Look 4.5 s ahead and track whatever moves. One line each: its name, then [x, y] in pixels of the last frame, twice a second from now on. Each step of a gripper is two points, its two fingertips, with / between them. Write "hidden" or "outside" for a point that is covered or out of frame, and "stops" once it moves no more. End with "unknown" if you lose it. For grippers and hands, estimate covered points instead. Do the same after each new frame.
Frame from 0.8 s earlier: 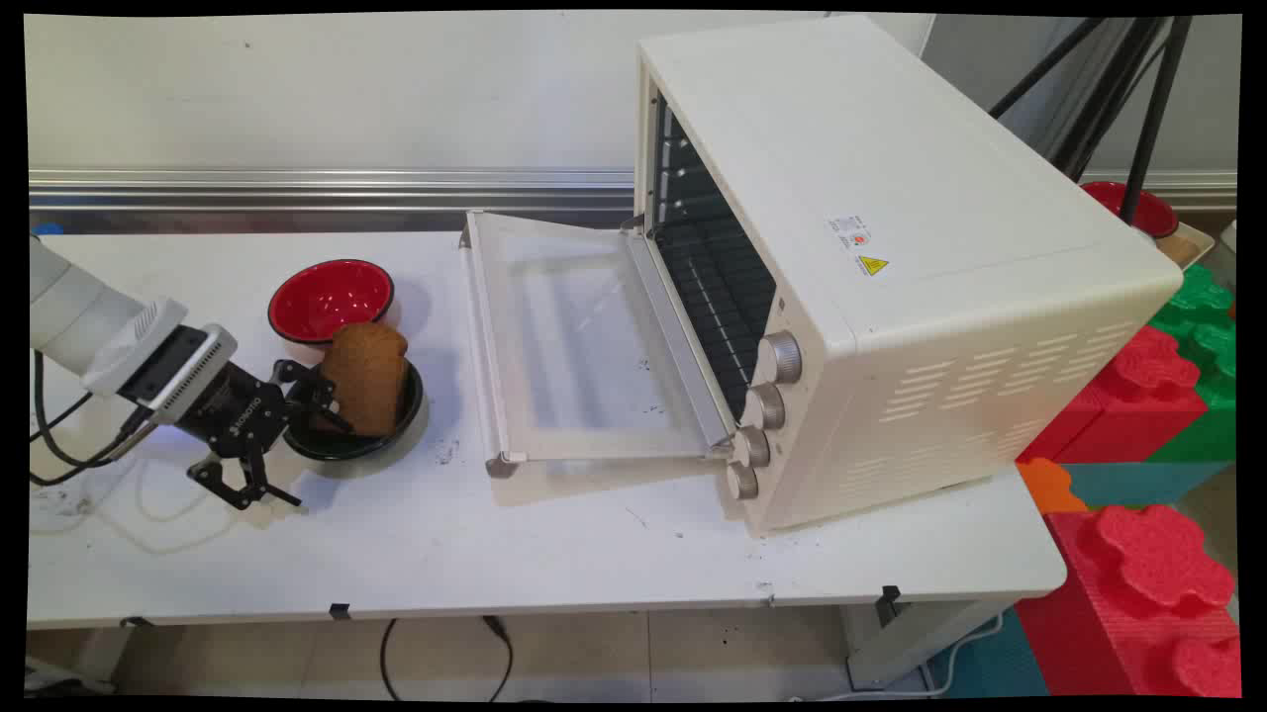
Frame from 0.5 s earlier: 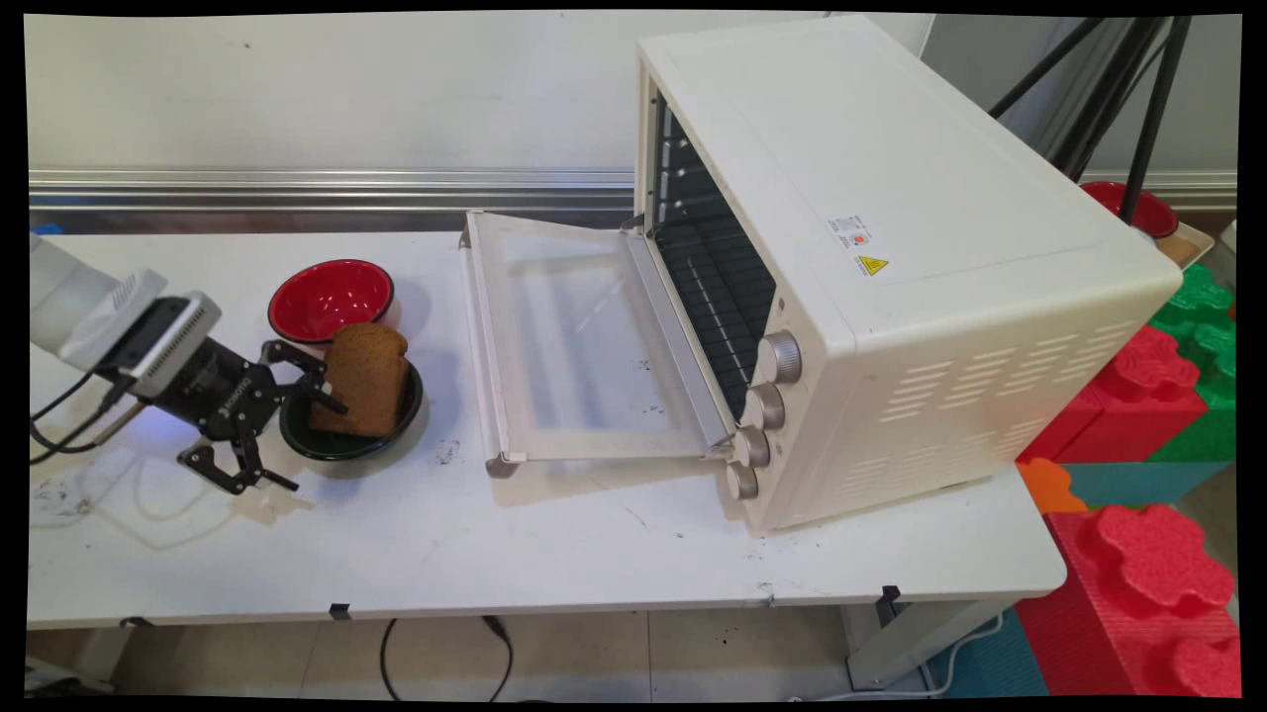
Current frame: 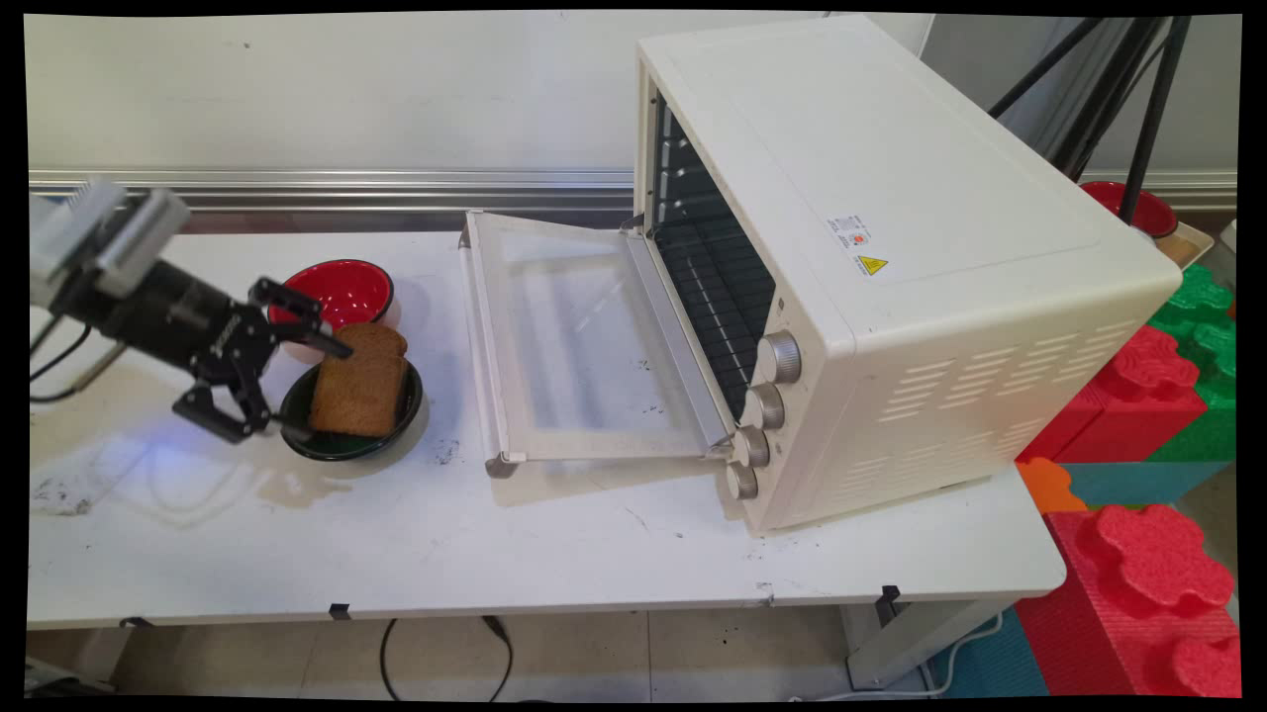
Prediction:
glass toaster oven door: [578, 342] [578, 342] [578, 342] [578, 342] [578, 342] [578, 342] [578, 342] [578, 341] [583, 323] [603, 293]
black robot gripper: [350, 354]/[311, 435] [369, 285]/[342, 362] [386, 259]/[368, 329] [404, 280]/[393, 345] [425, 304]/[419, 356] [447, 324]/[443, 357] [469, 345]/[467, 358] [478, 341]/[476, 349] [489, 309]/[487, 317] [526, 261]/[524, 269]

